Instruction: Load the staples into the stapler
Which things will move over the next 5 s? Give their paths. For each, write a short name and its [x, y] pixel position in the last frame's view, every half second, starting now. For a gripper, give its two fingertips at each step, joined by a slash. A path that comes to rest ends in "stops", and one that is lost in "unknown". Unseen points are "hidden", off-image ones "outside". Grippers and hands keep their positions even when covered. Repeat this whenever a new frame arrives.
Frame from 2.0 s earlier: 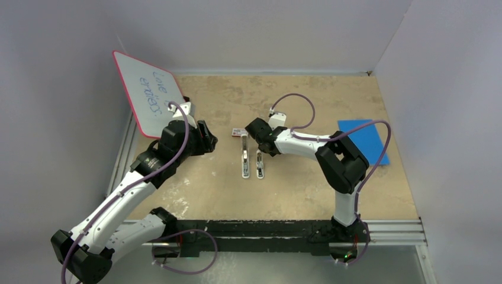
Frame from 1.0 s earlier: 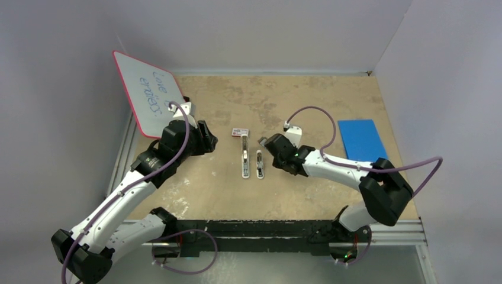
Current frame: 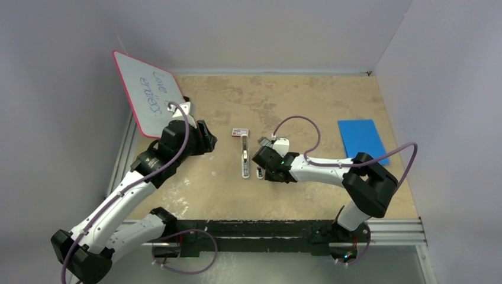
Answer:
robot's right gripper: [270, 174]/[275, 175] [273, 175]/[276, 176] [271, 177]/[276, 177] [272, 176]/[277, 176] [273, 175]/[275, 176] [274, 168]/[276, 168] [260, 164]/[262, 165] stops

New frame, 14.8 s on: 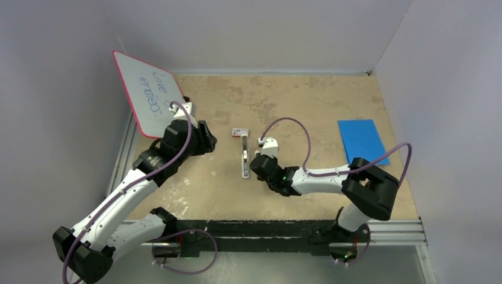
small white stapler: [260, 164] [260, 164] [260, 164] [260, 164] [260, 164] [262, 165] [265, 169] [266, 173] [266, 174] stops
robot's left gripper: [204, 141]/[215, 139] [204, 141]/[215, 139] [205, 141]/[216, 140] [210, 157]/[227, 155] [220, 166]/[234, 164] [233, 173]/[241, 172] [247, 185]/[253, 183] [253, 185]/[258, 184] [262, 184]/[264, 183] stops
robot's right gripper: [259, 167]/[262, 166] [259, 168]/[265, 167] [252, 159]/[258, 158] [253, 147]/[267, 147] [252, 152]/[262, 151] [255, 151]/[260, 150] [261, 155]/[266, 154] [262, 160]/[267, 159] [263, 161]/[268, 160] [264, 162]/[269, 162] [264, 165]/[269, 165]

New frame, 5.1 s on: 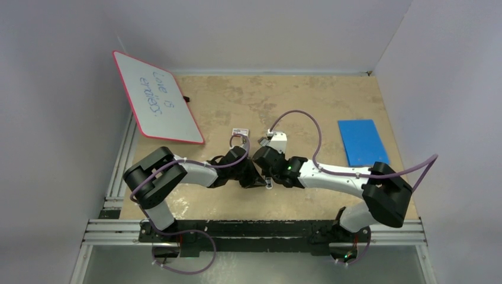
robot's left gripper: [265, 183]/[266, 183] [265, 183]/[266, 183] [265, 183]/[266, 183] [266, 182]/[267, 182] [265, 182]/[266, 182] [260, 181]/[261, 181] [255, 179]/[257, 179] [242, 180]/[244, 180] [238, 176]/[239, 175] stops
robot's right gripper: [264, 167]/[269, 167] [266, 173]/[271, 173] [267, 180]/[271, 180] [267, 181]/[275, 182] [269, 183]/[272, 183] [274, 186]/[277, 186] [267, 165]/[282, 163] [259, 171]/[270, 158] [261, 173]/[267, 157] [265, 178]/[270, 163] [269, 177]/[271, 171]

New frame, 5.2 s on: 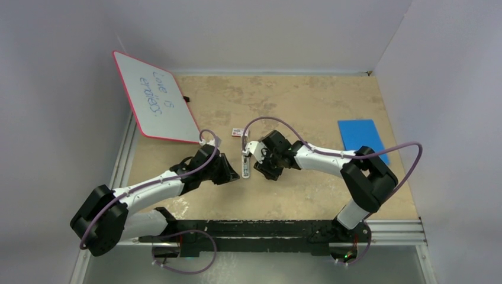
small white stapler: hidden [267, 174] [267, 174] [266, 174] [265, 175] [264, 178] [264, 178] [264, 181] [262, 186] stops
robot's left gripper: [237, 177]/[239, 176] [236, 175]/[238, 174] [234, 175]/[237, 174] [238, 177]/[248, 175] [241, 180]/[251, 178] [241, 180]/[250, 178] [242, 181]/[249, 180] [248, 189]/[253, 187] [251, 189]/[255, 188] [251, 187]/[254, 186] [248, 183]/[253, 182]
robot's right gripper: [267, 177]/[269, 170] [254, 177]/[260, 168] [255, 164]/[270, 155] [263, 161]/[273, 159] [262, 170]/[273, 168] [263, 177]/[271, 176] [258, 162]/[265, 162] [264, 176]/[271, 176] [264, 186]/[270, 185] [263, 185]/[265, 185] [261, 186]/[263, 186]

